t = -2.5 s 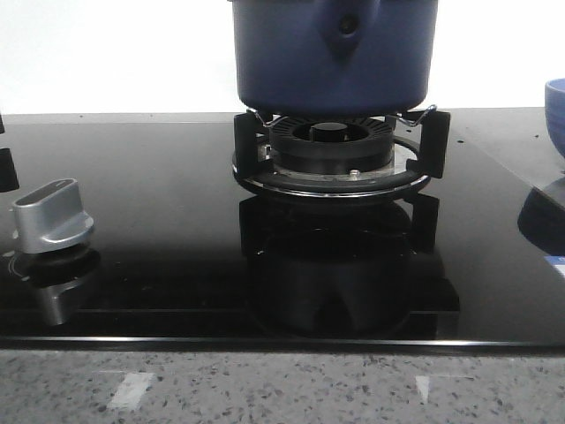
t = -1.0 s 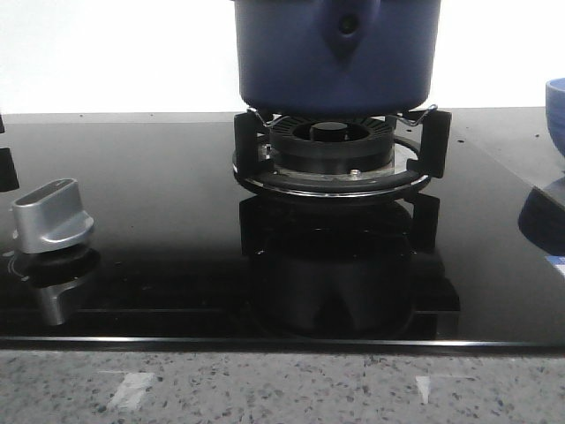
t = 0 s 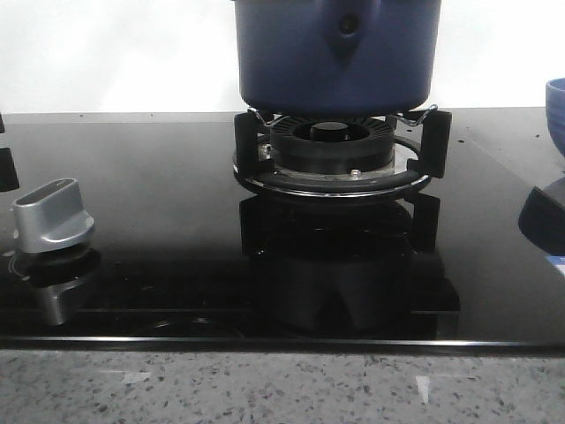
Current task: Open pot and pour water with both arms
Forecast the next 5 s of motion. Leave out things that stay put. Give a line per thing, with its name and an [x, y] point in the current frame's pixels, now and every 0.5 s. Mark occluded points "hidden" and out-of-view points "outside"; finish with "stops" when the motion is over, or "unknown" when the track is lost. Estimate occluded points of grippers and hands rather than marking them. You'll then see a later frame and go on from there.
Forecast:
blue bowl: [556, 116] [556, 109] [556, 101] [556, 97] hidden hidden hidden hidden hidden hidden hidden

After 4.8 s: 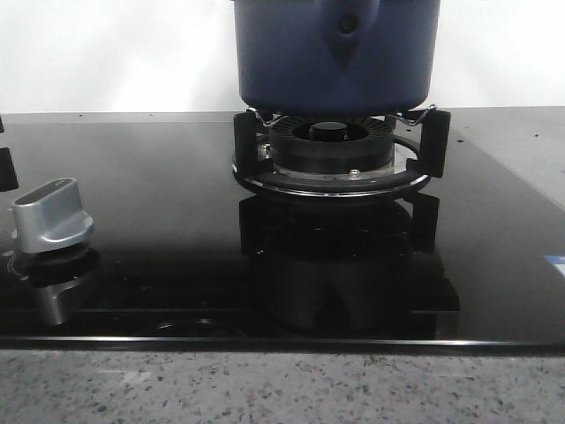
blue bowl: hidden hidden hidden hidden hidden [549, 11] [553, 100] [553, 103] [554, 110] [554, 116] [554, 116]

